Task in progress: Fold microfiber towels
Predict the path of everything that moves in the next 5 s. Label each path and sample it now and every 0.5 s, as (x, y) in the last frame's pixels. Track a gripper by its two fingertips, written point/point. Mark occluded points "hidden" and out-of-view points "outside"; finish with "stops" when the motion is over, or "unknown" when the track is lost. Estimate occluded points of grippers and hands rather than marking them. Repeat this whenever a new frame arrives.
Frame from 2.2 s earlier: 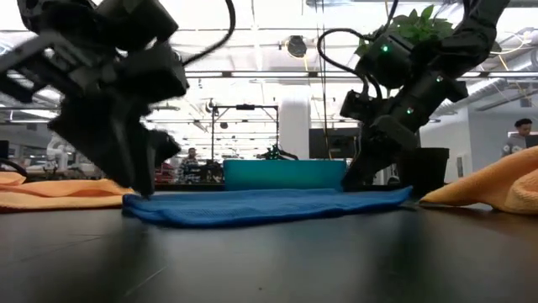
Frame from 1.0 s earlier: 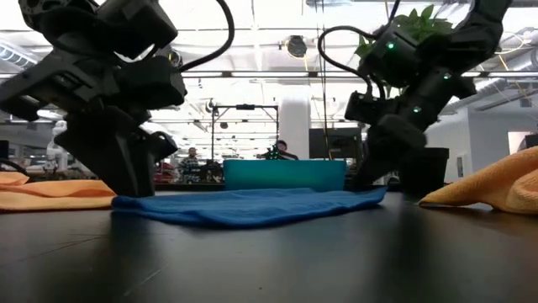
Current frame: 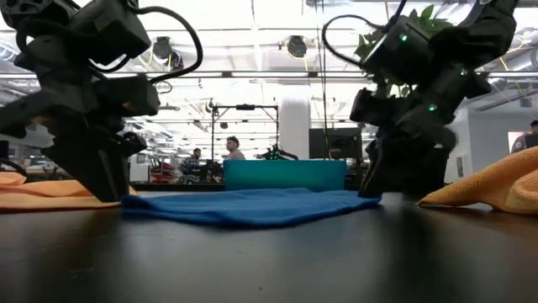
blue microfiber towel: (251, 206) (271, 202) (271, 202) (271, 202) (273, 201) (276, 196) (279, 188) (282, 180) (284, 175) (286, 170) (288, 165)
left gripper: (115, 203)/(128, 200) (139, 181)/(151, 178) (159, 182)/(179, 170) (166, 209)/(188, 192) (178, 208)/(192, 187) (194, 196)/(204, 178) (214, 176)/(222, 165) (235, 156)/(239, 153) (224, 156)/(229, 153) (213, 157)/(219, 154) (202, 157)/(208, 154)
right gripper: (365, 198)/(358, 195) (351, 193)/(346, 189) (342, 173)/(339, 170) (336, 167)/(332, 165) (331, 154)/(328, 151) (315, 151)/(316, 151) (291, 154)/(300, 160) (266, 157)/(284, 170) (282, 151)/(296, 158) (297, 144)/(308, 146) (312, 137)/(320, 135)

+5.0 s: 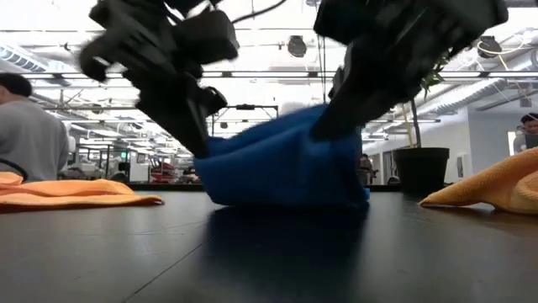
blue microfiber towel: (288, 165) (280, 163) (276, 166) (283, 187) (288, 195) stops
left gripper: (202, 157)/(208, 154) (212, 128)/(218, 125) (223, 116)/(228, 112) (232, 162)/(237, 159) (235, 164)/(240, 162) (233, 169)/(239, 166) (232, 174)/(237, 171) (243, 165)/(249, 161) (232, 187)/(240, 182) (233, 199)/(242, 194) (255, 190)/(262, 186)
right gripper: (312, 137)/(320, 135) (323, 146)/(330, 143) (333, 159)/(339, 156) (337, 184)/(342, 182) (337, 187)/(341, 185) (323, 188)/(327, 186) (309, 188)/(314, 187) (305, 188)/(310, 186) (306, 187)/(311, 186) (308, 187)/(313, 185) (311, 186)/(316, 185)

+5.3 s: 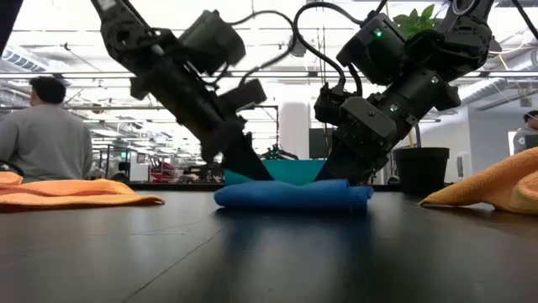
blue microfiber towel: (293, 195) (290, 195) (290, 195) (289, 195) (288, 195) (283, 196) (277, 196) (272, 194) (269, 192) stops
left gripper: (268, 184)/(274, 181) (262, 145)/(266, 141) (253, 145)/(257, 141) (248, 151)/(252, 146) (244, 156)/(248, 150) (243, 146)/(246, 154) (241, 136)/(244, 157) (244, 155)/(239, 171) (252, 169)/(239, 179) (265, 166)/(249, 176) (271, 164)/(261, 167)
right gripper: (313, 186)/(318, 184) (306, 167)/(311, 169) (305, 161)/(312, 171) (303, 170)/(315, 180) (299, 183)/(318, 189) (295, 182)/(313, 187) (292, 180)/(308, 185) (288, 176)/(304, 181) (286, 173)/(303, 178) (287, 173)/(303, 178) (291, 170)/(305, 176)

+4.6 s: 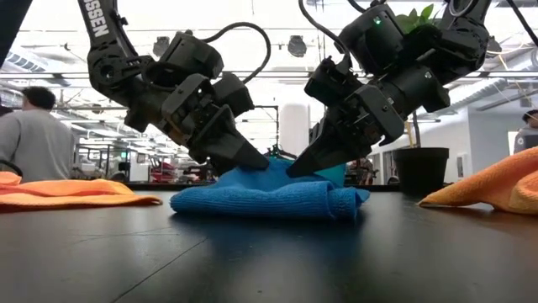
blue microfiber towel: (269, 193) (269, 189) (273, 186) (276, 178) (279, 171) (283, 146) (277, 107) (274, 115) (271, 136) (269, 151) (268, 146)
left gripper: (267, 166)/(250, 175) (272, 163)/(263, 165) (275, 157)/(269, 157) (272, 147)/(267, 146) (269, 136)/(265, 135) (269, 106)/(265, 104) (259, 76)/(256, 74) (255, 88)/(252, 86) (252, 110)/(250, 109) (250, 126)/(248, 125) (249, 121)/(247, 120)
right gripper: (287, 173)/(303, 178) (292, 169)/(306, 175) (299, 149)/(319, 168) (303, 158)/(319, 166) (307, 166)/(318, 164) (302, 124)/(310, 122) (290, 89)/(295, 88) (285, 99)/(289, 99) (282, 120)/(286, 119) (280, 135)/(284, 134) (279, 132)/(283, 131)

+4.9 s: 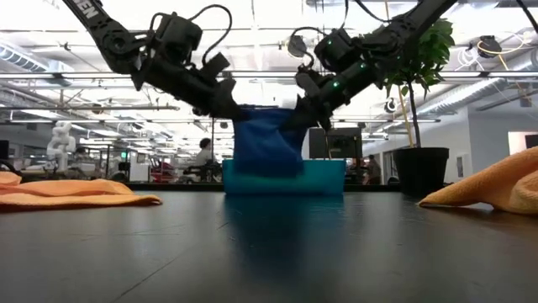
blue microfiber towel: (269, 143) (268, 160) (273, 176) (274, 181) stops
left gripper: (250, 117)/(247, 116) (246, 137)/(243, 138) (240, 157)/(234, 163) (241, 136)/(238, 137) (215, 76)/(212, 78) (187, 70)/(185, 73) (193, 76)/(191, 78) (164, 122)/(167, 121) (76, 136)/(81, 135) (17, 167)/(26, 163) (1, 186)/(13, 179)
right gripper: (279, 128)/(283, 127) (281, 142)/(285, 146) (294, 143)/(299, 162) (288, 141)/(291, 142) (307, 83)/(310, 82) (330, 76)/(331, 72) (323, 76)/(323, 72) (320, 89)/(321, 84) (317, 104)/(318, 99) (310, 89)/(311, 85) (308, 85)/(309, 81)

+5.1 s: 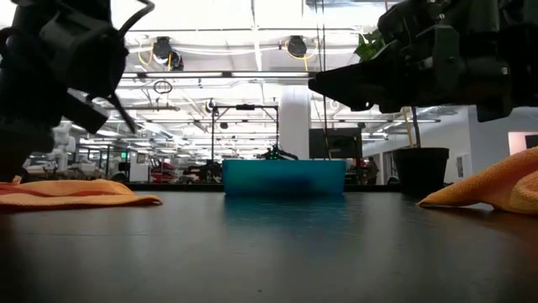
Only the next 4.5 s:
orange microfiber towel: (64, 194) (64, 194) (64, 194) (64, 194) (64, 194) (54, 170) (71, 150) (87, 130) (104, 109) (101, 109)
left gripper: (0, 189)/(12, 181) (8, 189)/(13, 185) (13, 189)/(18, 186) (18, 190)/(23, 188) (0, 190)/(4, 187) (89, 117)/(93, 115) outside outside outside outside
right gripper: (308, 85)/(308, 81) (307, 86)/(308, 82) (307, 85)/(308, 81) (307, 84)/(308, 80) (307, 82)/(308, 78) (267, 78)/(268, 74) (245, 90)/(246, 86) (223, 102)/(224, 98) (201, 114)/(203, 109) (214, 182)/(226, 167)

